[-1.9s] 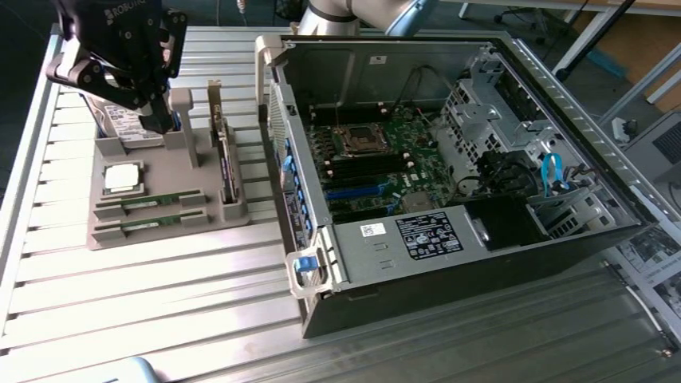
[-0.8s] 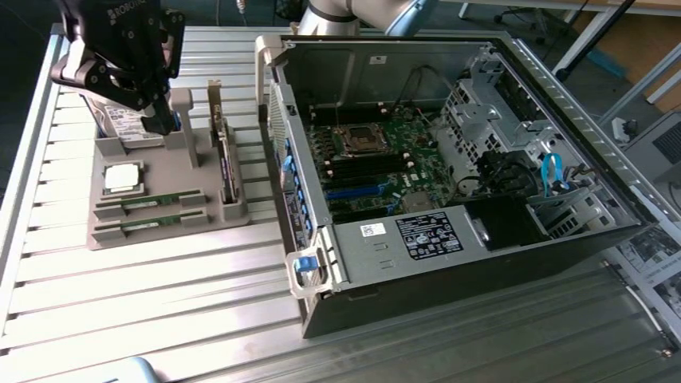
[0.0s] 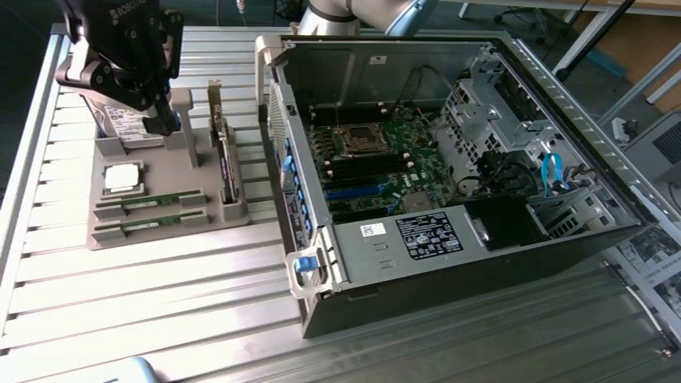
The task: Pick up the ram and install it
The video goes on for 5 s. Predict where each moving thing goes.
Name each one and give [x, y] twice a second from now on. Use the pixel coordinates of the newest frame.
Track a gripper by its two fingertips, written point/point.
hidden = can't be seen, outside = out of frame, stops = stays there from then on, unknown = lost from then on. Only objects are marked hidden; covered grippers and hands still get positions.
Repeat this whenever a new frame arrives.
gripper: [165, 129]/[165, 130] [166, 130]/[166, 130] [167, 131]/[167, 131] [168, 131]/[168, 131] [169, 132]/[169, 132] [171, 132]/[171, 132] [172, 133]/[172, 133] [173, 133]/[173, 133] stops

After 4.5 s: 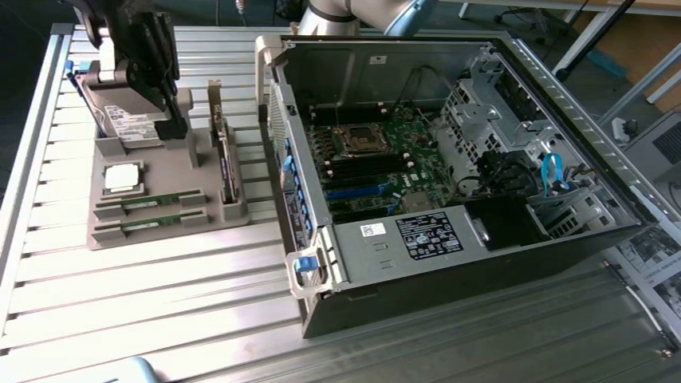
gripper: [176, 134]/[176, 134] [178, 134]/[178, 135] [180, 134]/[180, 134] [181, 133]/[181, 133] [181, 132]/[181, 132] [181, 126]/[181, 126] [181, 120]/[181, 120] [180, 115]/[180, 115] [180, 113]/[180, 113] [179, 113]/[179, 113] [169, 115]/[169, 115]

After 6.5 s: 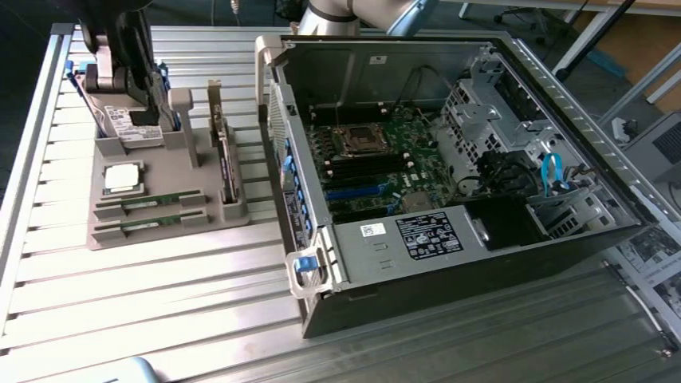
gripper: [148, 119]/[148, 119] [148, 119]/[148, 119] [149, 113]/[147, 126] [149, 110]/[147, 128] [149, 112]/[147, 130] [150, 113]/[148, 132] [151, 115]/[148, 134] [151, 117]/[149, 136] stops

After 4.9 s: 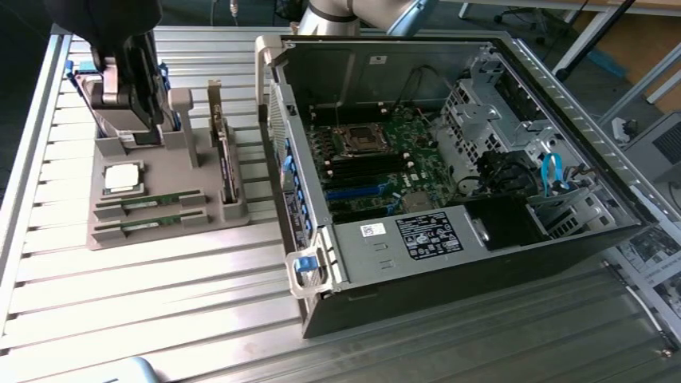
gripper: [153, 122]/[150, 140] [153, 123]/[151, 142] [154, 125]/[151, 143] [154, 126]/[152, 144] [155, 128]/[152, 146] [155, 129]/[153, 147] [155, 130]/[153, 148] [156, 132]/[154, 150] stops

